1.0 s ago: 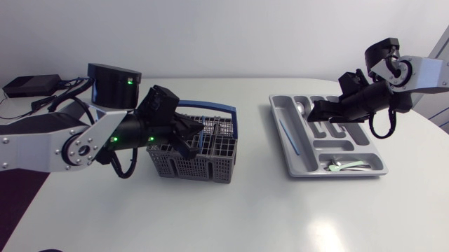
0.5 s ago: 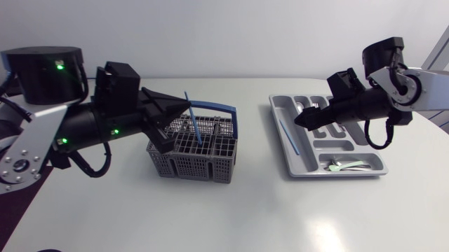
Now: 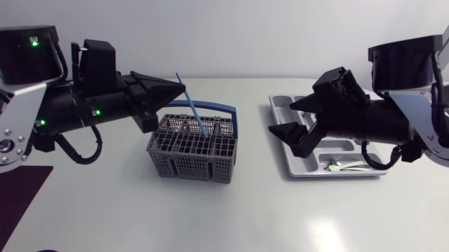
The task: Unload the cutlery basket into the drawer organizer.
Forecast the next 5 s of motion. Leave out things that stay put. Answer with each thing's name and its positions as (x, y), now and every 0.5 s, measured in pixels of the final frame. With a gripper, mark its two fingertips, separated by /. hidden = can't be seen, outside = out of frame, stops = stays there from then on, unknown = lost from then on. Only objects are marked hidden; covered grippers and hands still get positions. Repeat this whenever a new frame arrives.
blue chopstick: (192, 105) (217, 107) (226, 104) (231, 100) (233, 101) (260, 96) (295, 114) (290, 133) (291, 135) stops
robot's left gripper: (186, 94)/(186, 94) (210, 91)/(210, 91) (218, 87)/(218, 87) (224, 82)/(224, 82) (225, 83)/(226, 83) (193, 44)/(210, 36) (159, 60)/(183, 67) (137, 91)/(161, 104) (123, 104)/(147, 119) (120, 123)/(141, 138) (136, 141)/(154, 155)
robot's right gripper: (267, 130)/(290, 108) (241, 136)/(260, 112) (229, 114)/(243, 99) (230, 111)/(237, 104) (232, 111)/(233, 110) (259, 106)/(259, 106) (292, 119)/(293, 119) (289, 136)/(290, 136) (283, 128)/(302, 125) (256, 136)/(268, 132) (242, 143)/(251, 139)

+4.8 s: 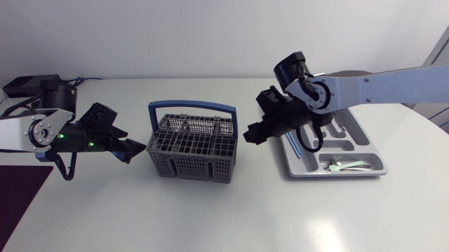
robot's left gripper: (129, 139)/(148, 153) (139, 141)/(157, 156) (129, 127)/(149, 142) (143, 130)/(163, 148) (143, 137)/(163, 153) (130, 133)/(151, 146) (132, 134)/(152, 147) (100, 109)/(127, 125) (62, 110)/(97, 120) (50, 126)/(88, 134) (54, 143)/(92, 149)
robot's right gripper: (246, 142)/(255, 138) (240, 135)/(248, 131) (247, 135)/(257, 131) (249, 139)/(259, 135) (249, 142)/(259, 138) (246, 145)/(255, 140) (250, 145)/(263, 139) (302, 117)/(334, 105) (357, 118)/(401, 110) (364, 136)/(408, 129) (362, 147)/(406, 143)

